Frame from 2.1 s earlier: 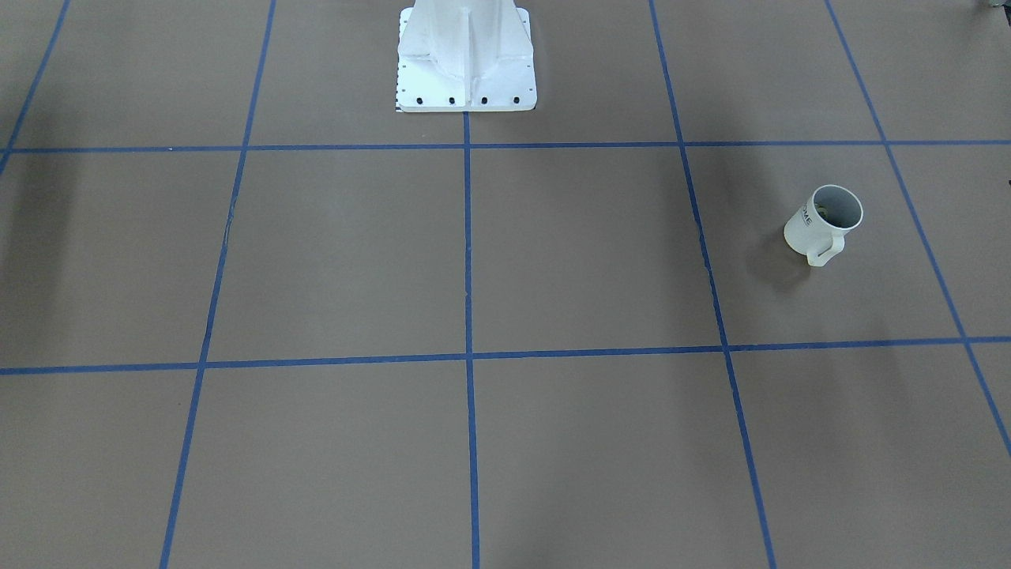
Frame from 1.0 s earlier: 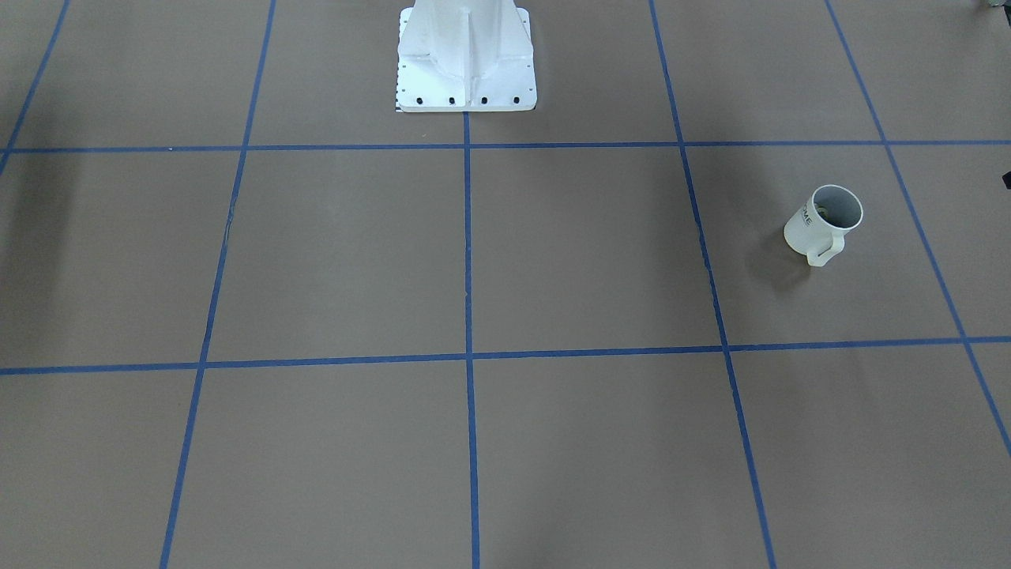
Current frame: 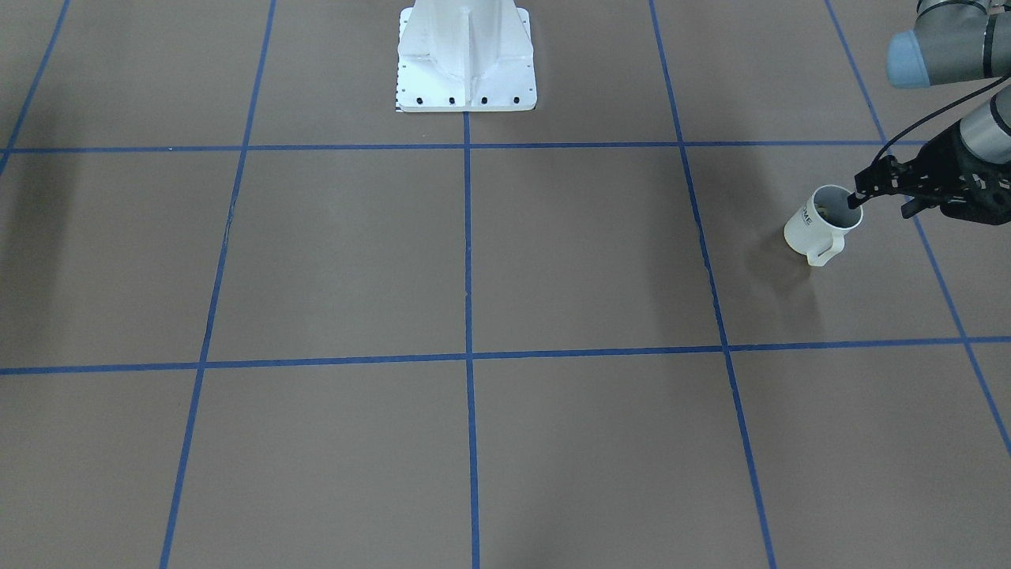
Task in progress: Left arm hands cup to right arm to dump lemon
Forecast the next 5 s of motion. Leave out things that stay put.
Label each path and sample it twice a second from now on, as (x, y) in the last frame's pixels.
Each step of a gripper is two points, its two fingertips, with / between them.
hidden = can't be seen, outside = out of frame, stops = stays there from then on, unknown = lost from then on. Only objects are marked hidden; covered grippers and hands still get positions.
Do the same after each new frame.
white mug: (823, 224) (823, 224) (819, 221) (769, 236) (700, 258) (580, 258) (461, 259) (430, 268) (435, 281) (440, 294) (434, 284)
lemon slices: (825, 215) (825, 215) hidden hidden hidden hidden (425, 250) (428, 260) (433, 275) (438, 290) (433, 281)
robot's left gripper: (901, 214)/(850, 205) (881, 213)/(834, 204) (858, 215)/(841, 211) (819, 226)/(818, 226) (727, 238)/(725, 238) (577, 229)/(575, 230) (466, 229)/(464, 231) (451, 238)/(448, 239) (469, 263)/(466, 265) (464, 266)/(462, 267) (461, 255)/(459, 257)
robot's right gripper: outside outside outside outside outside (52, 270)/outside (236, 289)/(182, 326) (358, 269)/(305, 305) (421, 234)/(365, 268) (443, 223)/(384, 254) (444, 234)/(381, 261)

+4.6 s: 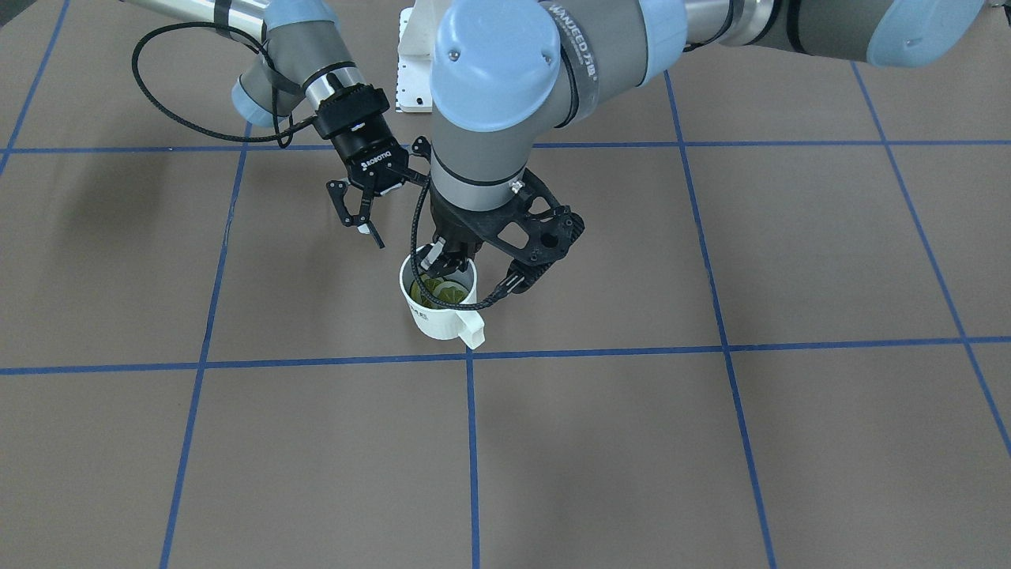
white mug: (441, 296) (433, 282) (426, 269) (418, 258) (414, 253) (411, 247) (409, 245) (408, 245) (398, 247) (386, 248) (378, 250)
lemon slices: (439, 292) (432, 279) (425, 267) (418, 257) (415, 251) (412, 244) (411, 242) (410, 241) (398, 242) (384, 245) (374, 247)
robot's left gripper: (463, 264)/(461, 266) (460, 253)/(458, 255) (447, 238)/(445, 239) (440, 230)/(438, 232) (440, 226)/(438, 227) (432, 215)/(430, 217) (431, 214)/(429, 216) (429, 211)/(426, 214) (445, 178)/(396, 215) (449, 171)/(392, 212) (504, 177)/(445, 215)
robot's right gripper: (444, 224)/(385, 254) (445, 236)/(382, 262) (449, 240)/(385, 266) (449, 241)/(386, 267) (446, 245)/(382, 269) (446, 245)/(382, 270) (445, 247)/(380, 271) (442, 251)/(384, 273) (441, 252)/(383, 273) (439, 252)/(381, 274) (375, 270)/(315, 290)

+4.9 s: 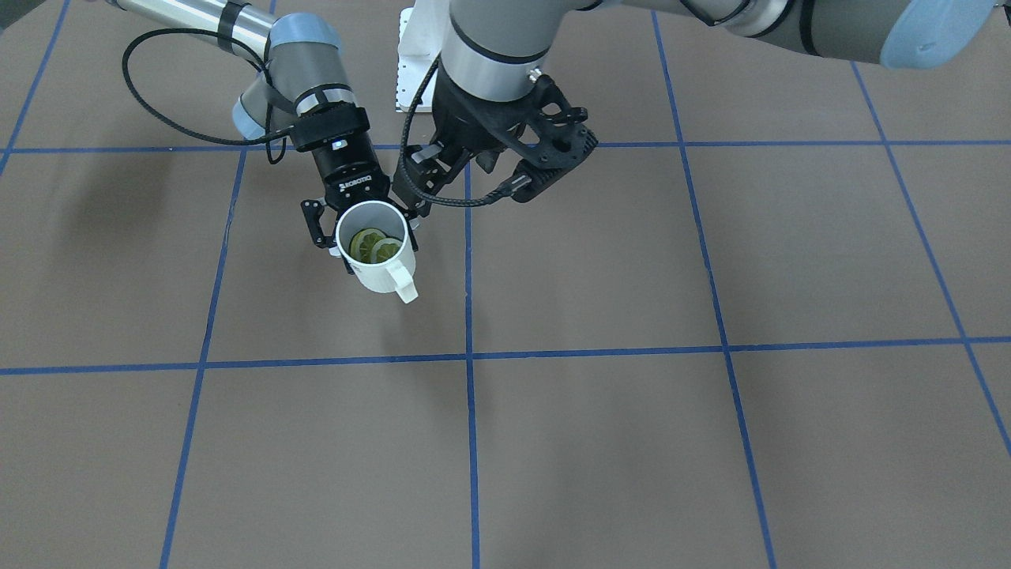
robot's left gripper: (482, 172)/(423, 211) (534, 188)/(474, 225) (540, 192)/(482, 229) (541, 195)/(483, 232) (543, 195)/(485, 232) (549, 198)/(491, 236) (562, 190)/(504, 233) (563, 189)/(504, 234) (565, 194)/(504, 237) (561, 194)/(497, 233) (554, 197)/(486, 231)
robot's right gripper: (412, 260)/(353, 281) (244, 299)/(181, 316) outside outside outside outside outside outside outside outside outside

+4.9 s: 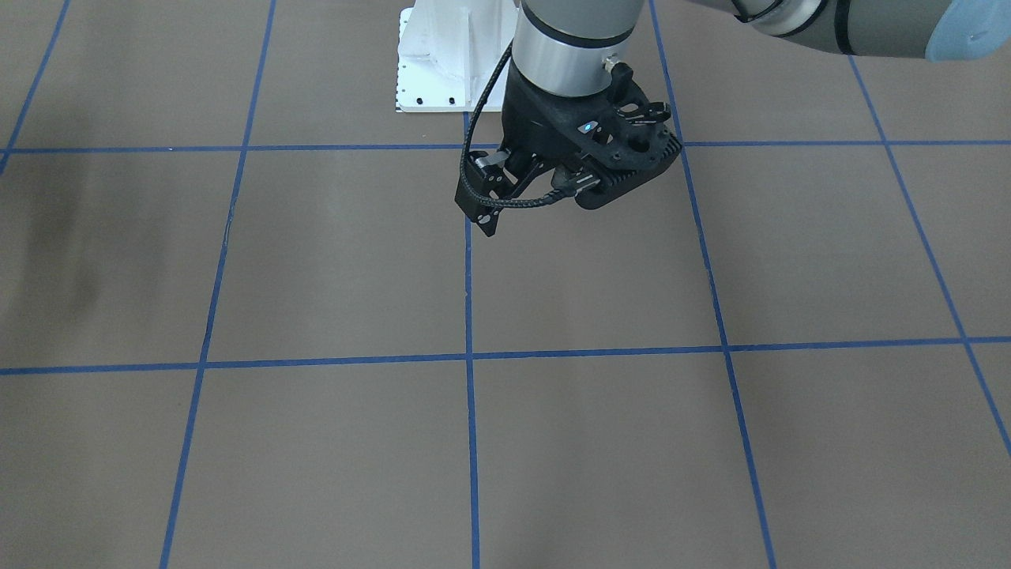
white mug: hidden hidden hidden (359, 293) (380, 277) (401, 260) (401, 259) (397, 261) (395, 260) (412, 258) (456, 255)
robot's left gripper: (558, 195)/(490, 230) (538, 203)/(469, 238) (513, 218)/(443, 251) (486, 235)/(414, 270) (462, 223)/(397, 252) (448, 208)/(390, 232) (443, 211)/(396, 230) (440, 213)/(403, 229) (432, 218)/(413, 226) (426, 223)/(423, 224) (432, 225)/(430, 226)
robot's right gripper: outside (107, 399)/(61, 412) (285, 367)/(217, 377) (395, 305)/(330, 312) (435, 270)/(370, 276) (436, 269)/(370, 275) (436, 269)/(369, 276) (430, 276)/(362, 282) stops

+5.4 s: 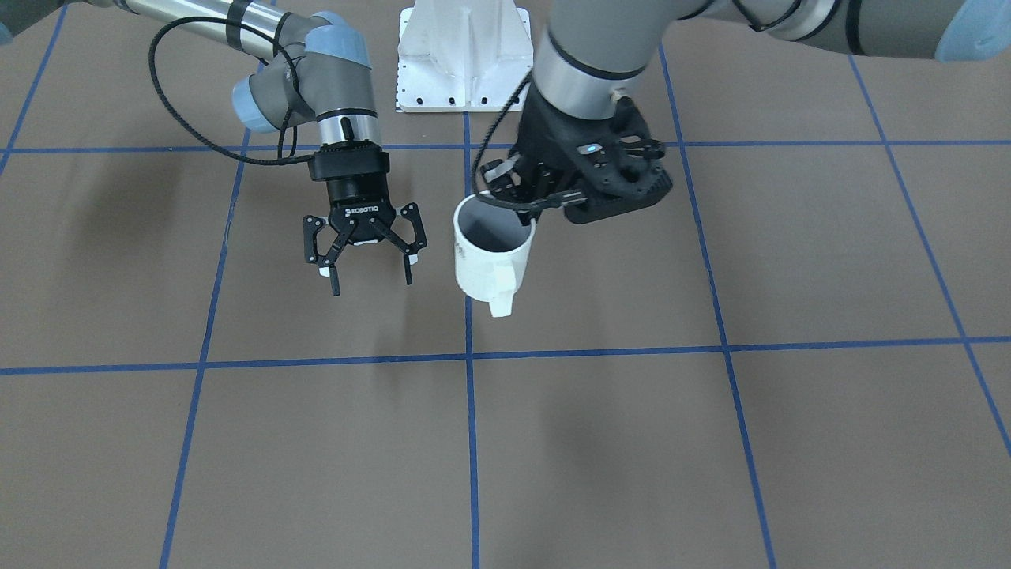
white mug: (493, 253) (658, 246) (780, 243) (796, 247) (812, 251) stops
robot's left gripper: (525, 221)/(522, 221) (694, 220)/(692, 220) (839, 226)/(837, 226) (847, 232)/(845, 232) (876, 234)/(855, 231) (1003, 233)/(939, 228) outside outside outside outside outside
robot's right gripper: (407, 293)/(339, 302) (307, 327)/(233, 339) (163, 333)/(85, 349) (4, 286)/outside outside outside outside outside outside stops

